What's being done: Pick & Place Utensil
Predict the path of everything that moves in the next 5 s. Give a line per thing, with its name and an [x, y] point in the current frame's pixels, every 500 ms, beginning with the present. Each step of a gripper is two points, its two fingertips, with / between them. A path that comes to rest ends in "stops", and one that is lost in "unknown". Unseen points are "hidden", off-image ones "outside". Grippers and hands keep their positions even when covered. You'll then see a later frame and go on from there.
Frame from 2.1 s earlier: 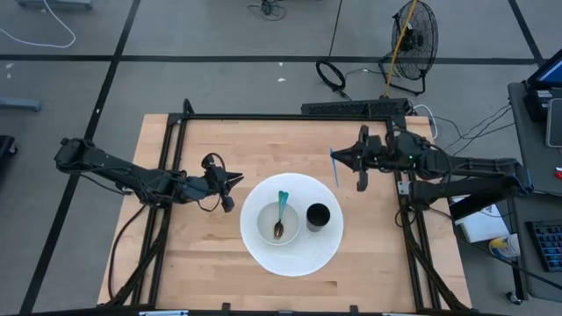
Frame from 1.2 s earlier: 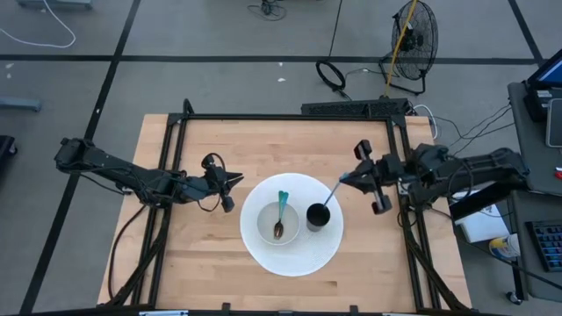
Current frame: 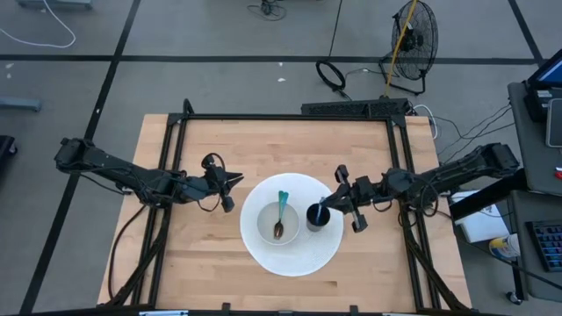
thin blue plastic utensil: [320, 211] [321, 209] [321, 206] [319, 201] [318, 197] stops
robot's left gripper: [243, 174]/[244, 177] [243, 174]/[244, 177] [243, 174]/[244, 177] [243, 174]/[244, 177] [243, 174]/[244, 176] [243, 174]/[244, 176] [243, 174]/[245, 176] [244, 173]/[245, 176] [245, 170]/[247, 172] [254, 165]/[254, 168] [240, 166]/[241, 169]
robot's right gripper: [320, 202]/[320, 202] [320, 200]/[320, 200] [320, 202]/[320, 201] [320, 205]/[319, 197] [318, 198]/[318, 184] [317, 189]/[322, 173] [319, 193]/[323, 176] [326, 202]/[326, 184] [345, 204]/[343, 185] [347, 191]/[349, 173] [351, 190]/[353, 173]

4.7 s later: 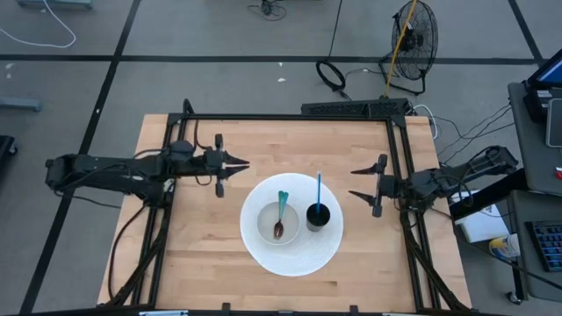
robot's left gripper: [250, 163]/[251, 166] [233, 167]/[233, 171] [222, 167]/[223, 171] [224, 167]/[224, 170] [220, 165]/[221, 168] [213, 164]/[214, 167] [217, 171]/[218, 174] [218, 172]/[218, 175] [218, 175]/[218, 178] stops

